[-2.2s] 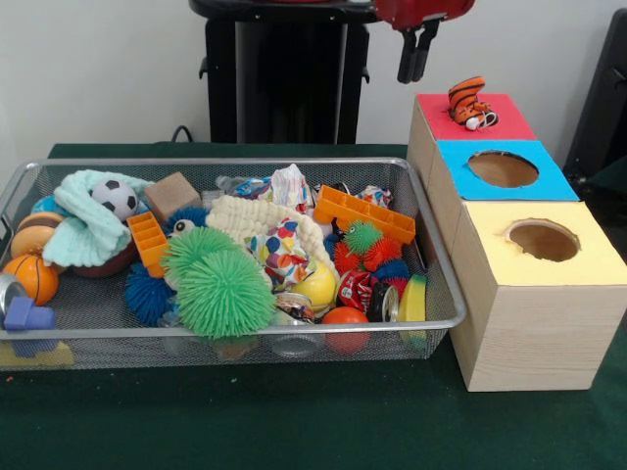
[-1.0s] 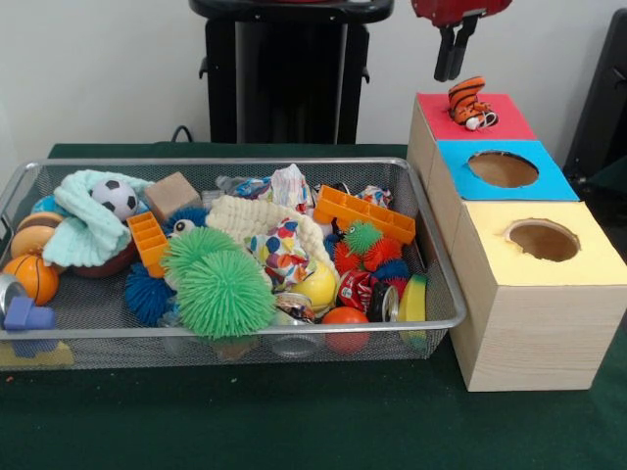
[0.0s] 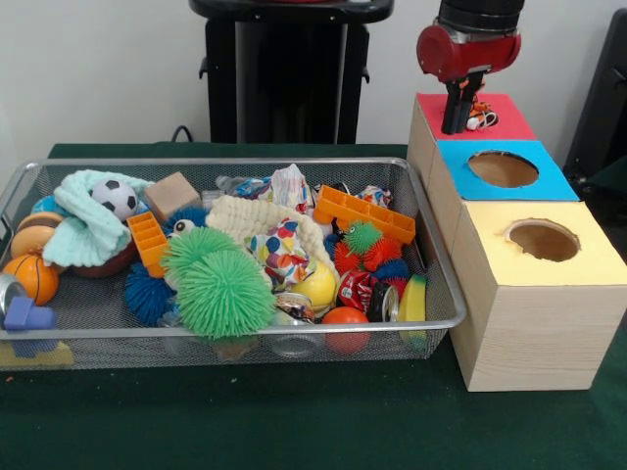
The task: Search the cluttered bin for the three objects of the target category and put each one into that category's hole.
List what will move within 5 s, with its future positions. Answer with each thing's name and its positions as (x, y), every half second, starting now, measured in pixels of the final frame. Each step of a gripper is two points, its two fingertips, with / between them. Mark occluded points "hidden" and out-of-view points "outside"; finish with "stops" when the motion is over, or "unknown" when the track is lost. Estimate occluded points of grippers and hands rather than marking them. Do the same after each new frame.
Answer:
gripper: (452, 133)/(452, 133) (462, 125)/(462, 125) (483, 106)/(483, 106) (477, 96)/(477, 96) (462, 90)/(462, 90) (453, 100)/(453, 100) (467, 108)/(467, 108) (470, 111)/(470, 111) (457, 125)/(457, 125) (450, 132)/(450, 132) (441, 116)/(441, 116)

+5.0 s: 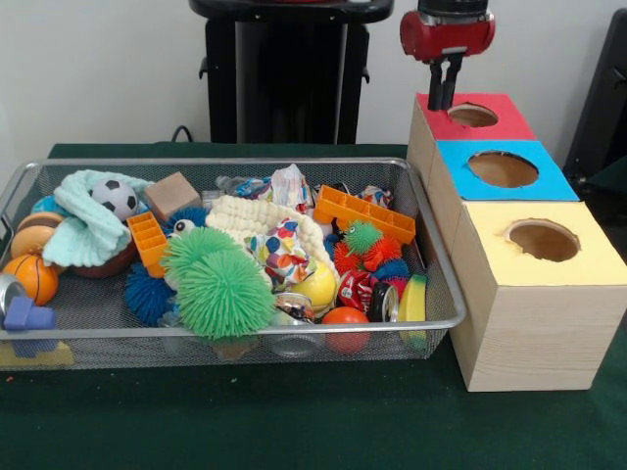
gripper: (438, 112)/(438, 112) (418, 81)/(418, 81) (389, 100)/(389, 100) (366, 124)/(366, 124) (369, 130)/(369, 130) (359, 145)/(359, 145) (353, 160)/(353, 160) (361, 181)/(361, 181) (367, 197)/(367, 197) (378, 202)/(378, 202) (385, 205)/(385, 205)

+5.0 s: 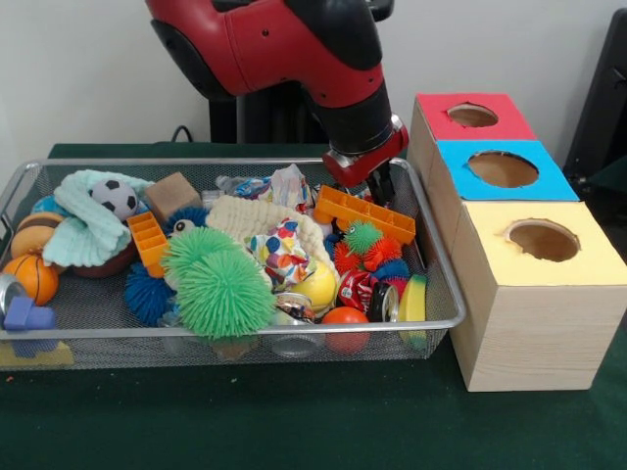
long orange building block: (364, 216) (364, 218) (365, 221) (364, 225) (358, 231) (358, 232) (358, 233) (358, 234) (357, 234) (354, 236) (350, 240)
green spiky puffer toy: (219, 284) (219, 284) (219, 284) (219, 284) (219, 284) (219, 284) (219, 284) (219, 284) (219, 284) (216, 284) (204, 286)
red-orange ball: (346, 330) (346, 330) (346, 330) (346, 330) (344, 330) (344, 330) (344, 330) (344, 330) (343, 330) (340, 330) (328, 330)
crushed silver can: (293, 323) (293, 323) (293, 323) (293, 323) (293, 323) (293, 323) (293, 323) (293, 323) (293, 323) (289, 321) (279, 317)
multicolored spiky caterpillar toy: (370, 257) (370, 257) (370, 258) (369, 261) (369, 264) stops
gripper: (385, 205)/(385, 205) (388, 204)/(377, 213) (392, 204)/(370, 222) (391, 218)/(370, 236) (381, 232)/(361, 250) (380, 231)/(360, 250) (380, 230)/(360, 250) (379, 228)/(360, 249) (378, 228)/(360, 249) (377, 231)/(358, 253) (376, 237)/(357, 260)

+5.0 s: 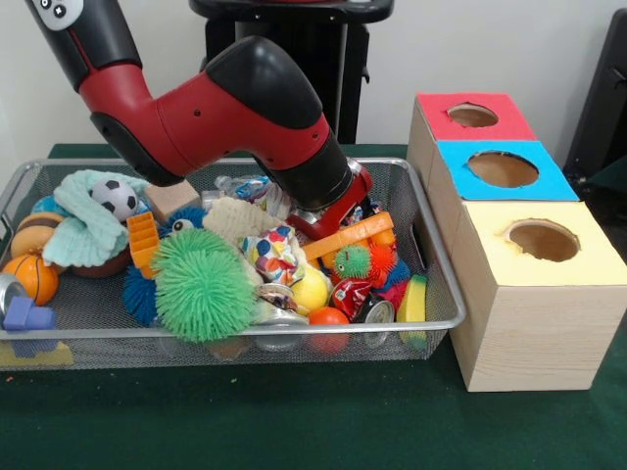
long orange building block: (350, 240) (350, 241) (350, 241) (350, 241) (350, 241) (346, 240) (333, 231) (340, 236) (340, 244) (340, 248) (321, 239)
cream knitted cloth: (262, 240) (262, 240) (262, 240) (262, 240) (262, 240) (260, 240) (257, 244) (257, 244) (258, 245) (261, 250) (265, 254)
crumpled polka-dot paper: (272, 257) (272, 257) (271, 257) (270, 257) (269, 257) (267, 257) (263, 257) (260, 257) (254, 256) (249, 253) (232, 253)
green spiky puffer toy: (203, 286) (203, 286) (201, 286) (199, 286) (199, 286) (195, 287) (192, 287) (192, 287) (189, 288) stops
yellow tennis ball: (306, 291) (306, 291) (305, 291) (303, 291) (303, 291) (299, 293) (297, 296) stops
crushed silver can: (278, 316) (278, 316) (276, 315) (275, 315) (274, 315) (270, 314) (267, 314) stops
gripper: (375, 237)/(357, 261) (373, 237)/(357, 261) (372, 237)/(356, 261) (370, 237)/(355, 261) (370, 237)/(354, 261) (366, 239)/(349, 263) (348, 242)/(330, 266) (341, 245)/(323, 269) (331, 237)/(312, 260) (306, 231)/(284, 254) (280, 235)/(253, 257)

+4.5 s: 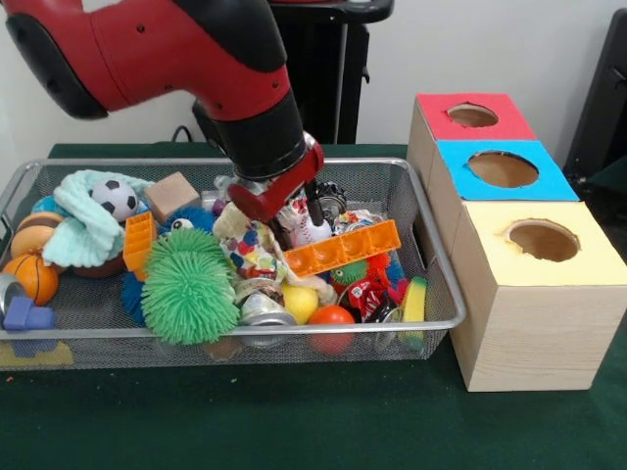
long orange building block: (342, 249) (323, 240) (315, 237) stops
cream knitted cloth: (261, 250) (265, 253) (266, 256) (265, 262) (280, 261) (276, 248) stops
crumpled polka-dot paper: (251, 253) (234, 253) (224, 253) (208, 256) (208, 257) (230, 250) (235, 249) stops
green spiky puffer toy: (189, 288) (186, 291) (182, 292) (171, 294) (170, 294) (175, 292) stops
orange building block: (140, 246) (139, 246) (138, 246) (133, 245) stops
gripper: (314, 230)/(293, 253) (283, 235)/(257, 257) (276, 235)/(248, 258) (261, 249)/(231, 272) (236, 267)/(202, 290) (201, 286)/(163, 309) (204, 277)/(168, 300) (277, 260)/(248, 280) (390, 219)/(367, 237) (453, 207)/(429, 222) (429, 227)/(401, 240)

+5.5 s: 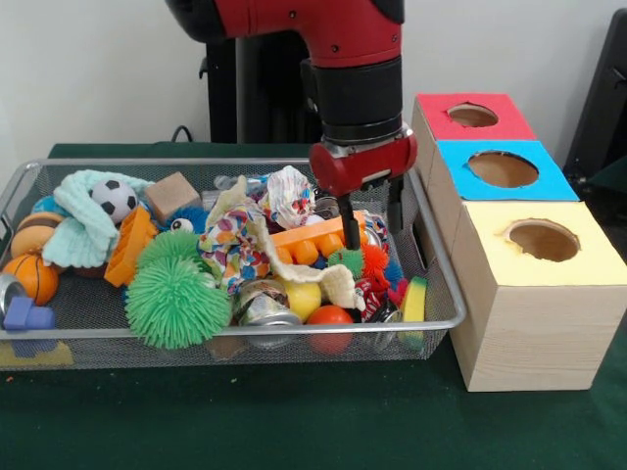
cream knitted cloth: (274, 246) (274, 246) (275, 248) (269, 247) (267, 248) (269, 250) (280, 256) (271, 252) (245, 249) (235, 255) (235, 255)
crumpled polka-dot paper: (235, 249) (235, 249) (238, 251) (232, 246) (231, 245) (233, 246) (244, 250) (235, 245) (176, 225) (168, 226) (168, 226)
green spiky puffer toy: (176, 292) (176, 292) (178, 292) (171, 292) (168, 292) (168, 292) (171, 292) (169, 292) (157, 295) stops
orange building block: (130, 247) (130, 247) (130, 247) (126, 248) (124, 248) (124, 248) (125, 248) (124, 248) (117, 253) stops
yellow tennis ball: (298, 297) (298, 297) (299, 295) (284, 298) (280, 299) (281, 300) (285, 302) (282, 301) (267, 293) stops
red-orange ball: (330, 330) (330, 330) (328, 330) (318, 331) (316, 331) (319, 331) (325, 330) (320, 331) (296, 332) stops
crushed red and black can: (374, 308) (374, 308) (375, 310) (376, 315) (380, 317) (382, 317) (387, 314) (383, 315) (365, 316) stops
crushed silver can: (266, 313) (266, 313) (267, 314) (257, 313) (253, 312) (253, 312) (253, 312) (252, 311) (243, 308) stops
multicolored spiky caterpillar toy: (366, 272) (366, 272) (365, 279) (362, 287) (362, 288) (365, 287) (370, 287) (361, 281) (332, 282) stops
gripper: (390, 235)/(360, 247) (377, 247)/(347, 260) (365, 280)/(336, 293) (355, 314)/(325, 326) (356, 318)/(325, 332) (355, 322)/(337, 331) (364, 333)/(364, 333) (335, 308)/(335, 308) (257, 249)/(257, 249) (219, 235)/(219, 235) (229, 237)/(229, 237)

